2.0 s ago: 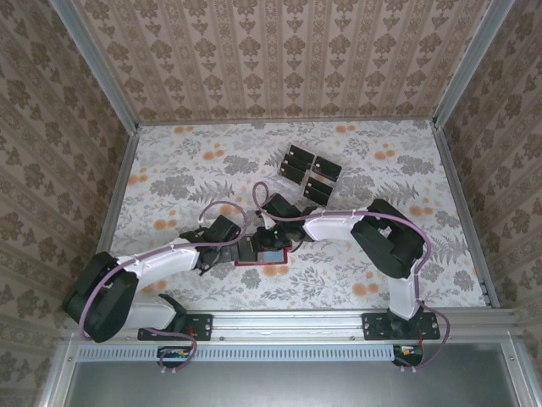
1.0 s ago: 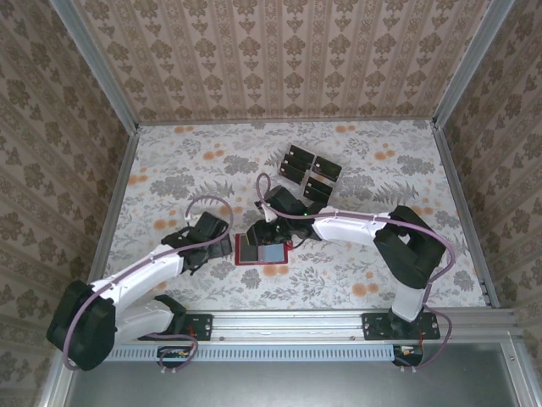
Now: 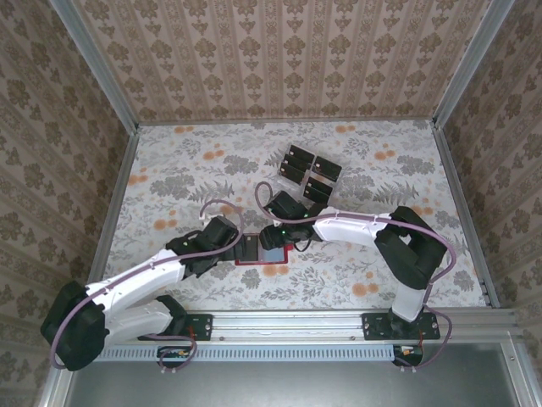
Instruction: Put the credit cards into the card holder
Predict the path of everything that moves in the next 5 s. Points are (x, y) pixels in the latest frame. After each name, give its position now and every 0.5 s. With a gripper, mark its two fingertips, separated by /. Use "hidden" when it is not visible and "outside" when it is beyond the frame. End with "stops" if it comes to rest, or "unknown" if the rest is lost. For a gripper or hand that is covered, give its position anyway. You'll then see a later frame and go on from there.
robot's left gripper: (208, 245)/(238, 243) (211, 244)/(241, 242) (215, 249)/(244, 248) (228, 245)/(256, 249) (233, 247)/(261, 253) (231, 247)/(260, 254) (230, 248)/(258, 255) (229, 249)/(258, 255) (228, 245)/(257, 251) (209, 241)/(238, 241) (202, 247)/(232, 246)
robot's right gripper: (265, 242)/(276, 238) (267, 245)/(279, 241) (260, 244)/(273, 242) (259, 242)/(272, 242) (259, 241)/(271, 242) (258, 242)/(271, 242) (264, 242)/(277, 242) (264, 242)/(277, 243) (261, 243)/(274, 244) (241, 237)/(255, 238) (236, 240)/(250, 240)

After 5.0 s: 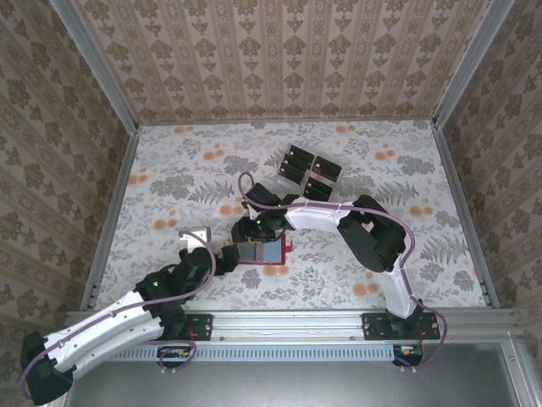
black credit card: (316, 196) hidden (316, 196) (309, 195) (306, 196) (305, 197) (304, 189) (292, 202) (276, 224) (263, 242) (270, 241)
robot's left gripper: (202, 247)/(232, 246) (200, 247)/(230, 245) (197, 238)/(228, 234) (201, 237)/(231, 234) (201, 236)/(231, 233) (202, 237)/(231, 233) (202, 237)/(232, 233) (201, 238)/(231, 235) (200, 242)/(229, 238) stops
robot's right gripper: (236, 240)/(250, 240) (245, 207)/(259, 207) (308, 188)/(319, 183) (314, 193)/(322, 187) (315, 195)/(320, 191) (315, 195)/(316, 194) (313, 191)/(313, 191) (285, 197)/(285, 197) (264, 235)/(264, 235) (266, 241)/(266, 241) (278, 241)/(278, 241)

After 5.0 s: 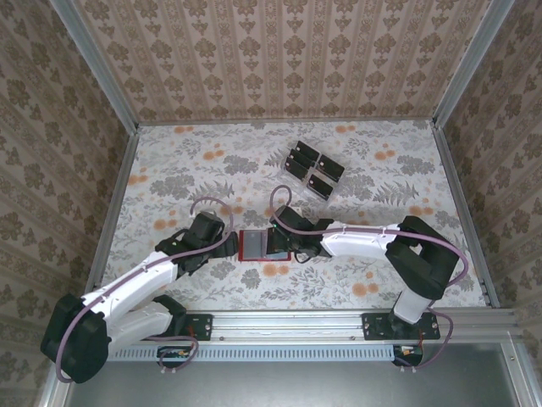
robot's left gripper: (201, 243)/(231, 240) (212, 245)/(241, 245) stops
robot's right gripper: (280, 239)/(280, 239) (277, 240)/(277, 240) (278, 242)/(278, 242) (277, 242)/(277, 242) (278, 237)/(278, 237) (274, 236)/(274, 236) (273, 236)/(273, 236) (271, 238)/(271, 238) (271, 245)/(271, 245) stops

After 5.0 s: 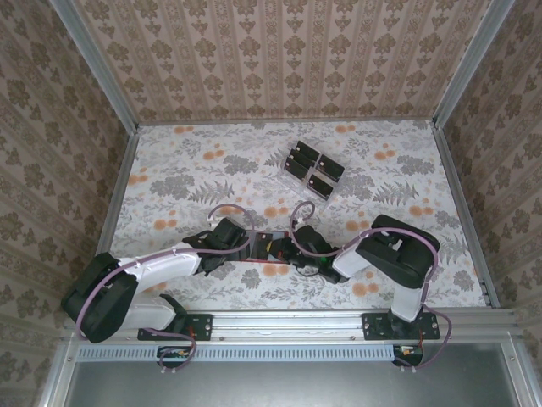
black credit card: (264, 246) (254, 246) (251, 247) (250, 246) (249, 246) (245, 245) (251, 246) stops
robot's left gripper: (212, 246)/(241, 245) (210, 246)/(240, 245) (202, 248)/(232, 245) (196, 251)/(225, 248) (197, 251)/(227, 247) (197, 251)/(227, 247) (197, 249)/(227, 245) (198, 248)/(228, 244) (200, 248)/(229, 245) stops
robot's right gripper: (269, 248)/(269, 248) (259, 247)/(259, 247) (257, 244)/(263, 246) (261, 244)/(266, 246) (260, 244)/(262, 245) (255, 243)/(256, 244) (269, 245)/(269, 245) (273, 241)/(273, 241) (264, 239)/(264, 239) (262, 239)/(264, 239) (259, 239)/(261, 240)

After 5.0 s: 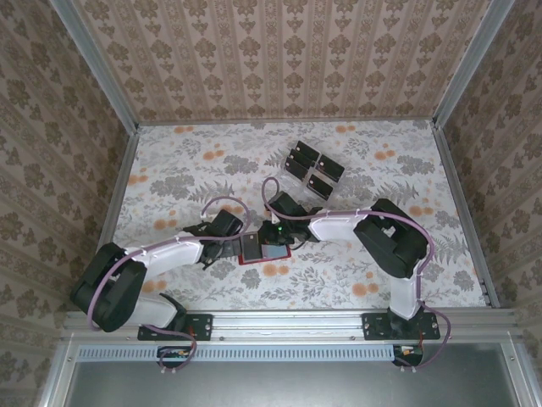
robot's left gripper: (202, 247)/(231, 244) (202, 247)/(231, 243) (202, 247)/(232, 243) (194, 241)/(224, 235) (194, 245)/(223, 239) (196, 249)/(226, 244) (198, 249)/(227, 244) (199, 248)/(228, 244) (193, 242)/(222, 236) stops
robot's right gripper: (260, 240)/(262, 240) (255, 239)/(257, 239) (251, 240)/(256, 240) (253, 239)/(263, 240) (258, 242)/(261, 242) (256, 243)/(259, 243) (254, 244)/(255, 244) (249, 245)/(250, 245) (254, 229)/(266, 228) (263, 233)/(276, 228) (264, 239)/(276, 234)

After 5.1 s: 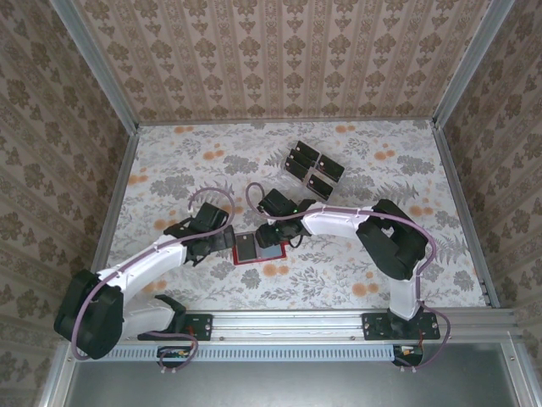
robot's left gripper: (196, 242)/(226, 236) (204, 247)/(234, 243) (225, 247)/(253, 248) (231, 241)/(260, 244) (227, 243)/(257, 247) (223, 248)/(252, 251) (223, 245)/(253, 248) (225, 242)/(254, 246) stops
robot's right gripper: (262, 241)/(274, 236) (254, 240)/(266, 239) (253, 236)/(265, 238) (253, 235)/(265, 238) (253, 235)/(265, 238) (256, 229)/(268, 231) (260, 236)/(273, 237) (254, 237)/(267, 238) (253, 236)/(265, 238) (257, 229)/(270, 230) (262, 235)/(275, 237)

